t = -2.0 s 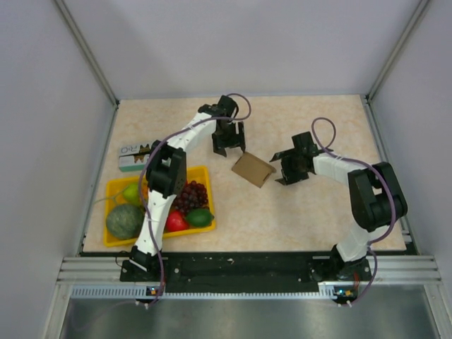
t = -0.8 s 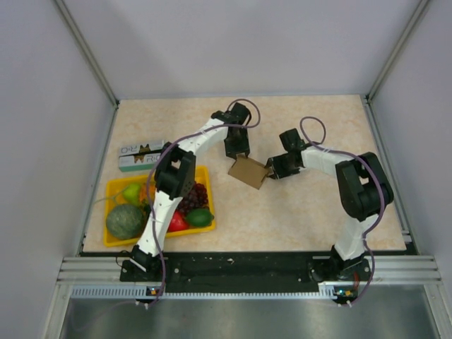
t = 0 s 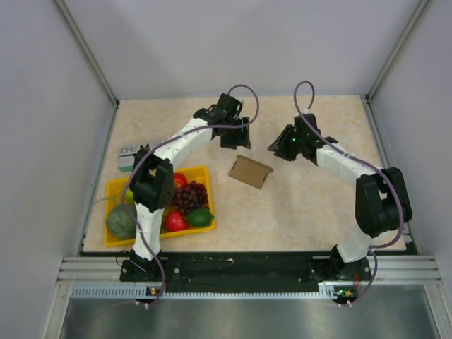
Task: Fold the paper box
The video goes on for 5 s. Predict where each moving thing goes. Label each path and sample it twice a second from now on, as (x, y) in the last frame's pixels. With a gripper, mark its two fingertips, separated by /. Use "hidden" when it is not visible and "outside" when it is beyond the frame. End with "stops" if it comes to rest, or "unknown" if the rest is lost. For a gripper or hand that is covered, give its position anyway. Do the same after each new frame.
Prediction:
brown cardboard box: (251, 172) (251, 172) (250, 173) (249, 174) (250, 170) (251, 165) (252, 160) (249, 171) (249, 179) stops
robot's left gripper: (236, 148)/(249, 147) (228, 170)/(244, 171) (228, 172)/(245, 174) (228, 172)/(245, 173) (229, 172)/(245, 173) (229, 175)/(245, 176) (231, 177)/(244, 177) (226, 180)/(238, 178) (217, 173)/(230, 171) (223, 152)/(237, 157) (230, 156)/(236, 162)
robot's right gripper: (270, 149)/(275, 153) (270, 161)/(275, 164) (268, 166)/(272, 168) (267, 168)/(270, 170) (269, 171)/(270, 173) (269, 171)/(269, 171) (268, 152)/(268, 152) (264, 172)/(264, 172) (266, 181)/(266, 181) (266, 183)/(269, 181) (260, 181)/(264, 178)

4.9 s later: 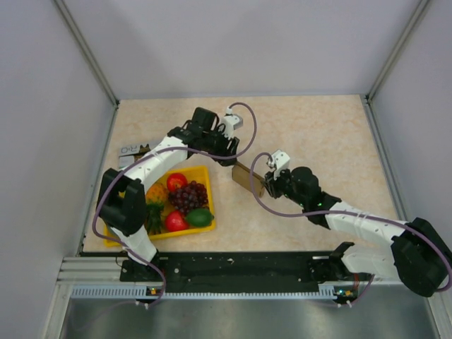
robot's left gripper: (229, 156)/(236, 163) (233, 163)/(236, 167) (233, 158)/(237, 163) (232, 155)/(235, 159) (234, 157)/(237, 161) (235, 159)/(238, 162) (236, 160)/(241, 166) (238, 162)/(242, 167) (240, 166)/(242, 169) stops
robot's right gripper: (261, 180)/(264, 177) (264, 176)/(271, 173) (269, 181)/(276, 179) (266, 184)/(271, 181) (266, 184)/(269, 183) (266, 183)/(268, 182) (265, 183)/(268, 182) (267, 182)/(270, 181) (269, 184)/(272, 183) (270, 186)/(273, 185) (272, 189)/(275, 188)

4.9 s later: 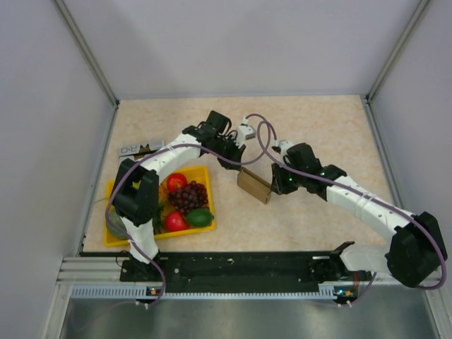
brown cardboard box: (254, 186) (254, 186) (252, 187) (252, 187) (252, 187) (252, 188) (250, 190) (249, 190) (249, 192) stops
robot's left gripper: (241, 169)/(241, 169) (241, 169)/(241, 169) (238, 173)/(238, 173) (238, 173)/(238, 173) (237, 174)/(237, 174) (236, 176)/(236, 176) (236, 176)/(236, 176) (233, 179)/(233, 179) (233, 182)/(233, 182) stops
robot's right gripper: (271, 189)/(275, 187) (272, 190)/(272, 190) (271, 189)/(271, 189) (271, 186)/(271, 186) (271, 186)/(271, 186) (270, 188)/(270, 188) (269, 190)/(269, 190) (268, 187)/(268, 187) (266, 188)/(268, 188) (263, 192)/(272, 192) (258, 196)/(268, 198)

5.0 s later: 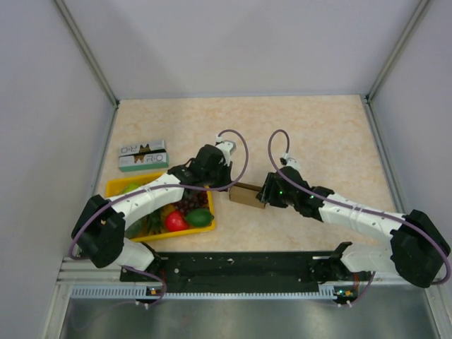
robot's right gripper: (258, 196)/(267, 198) (257, 195)/(266, 197) (258, 194)/(266, 196) (262, 194)/(274, 191) (264, 190)/(269, 187) (268, 191)/(271, 189) (268, 188)/(268, 188) (265, 190)/(265, 190) (264, 191)/(264, 191) (263, 188)/(263, 188) (262, 186)/(262, 186)

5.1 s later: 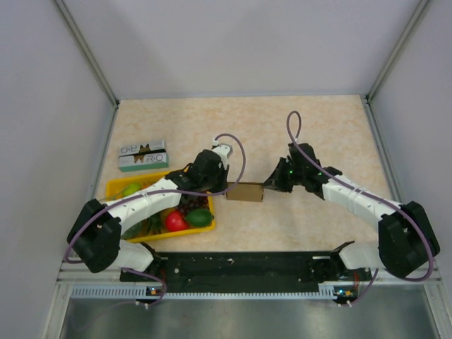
robot's right gripper: (262, 186)/(262, 186) (263, 186)/(264, 186) (263, 181)/(269, 181) (267, 189)/(274, 189) (267, 187)/(271, 187) (268, 186)/(272, 186) (271, 187)/(273, 187) (270, 189)/(270, 189) stops

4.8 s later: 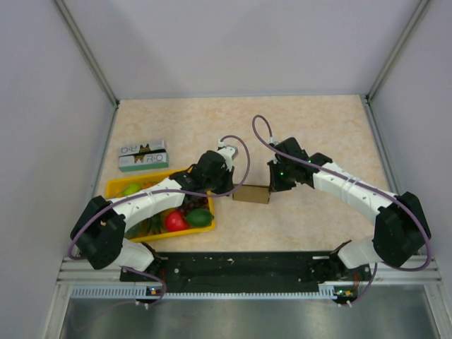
robot's left gripper: (234, 188)/(234, 188) (234, 188)/(234, 188) (234, 188)/(234, 188) (234, 189)/(234, 189) (232, 196)/(232, 196) (235, 195)/(236, 195) (233, 193)/(241, 196) (236, 190)/(242, 192) (233, 191)/(243, 194) (223, 175)/(241, 176) (239, 173)/(249, 173)

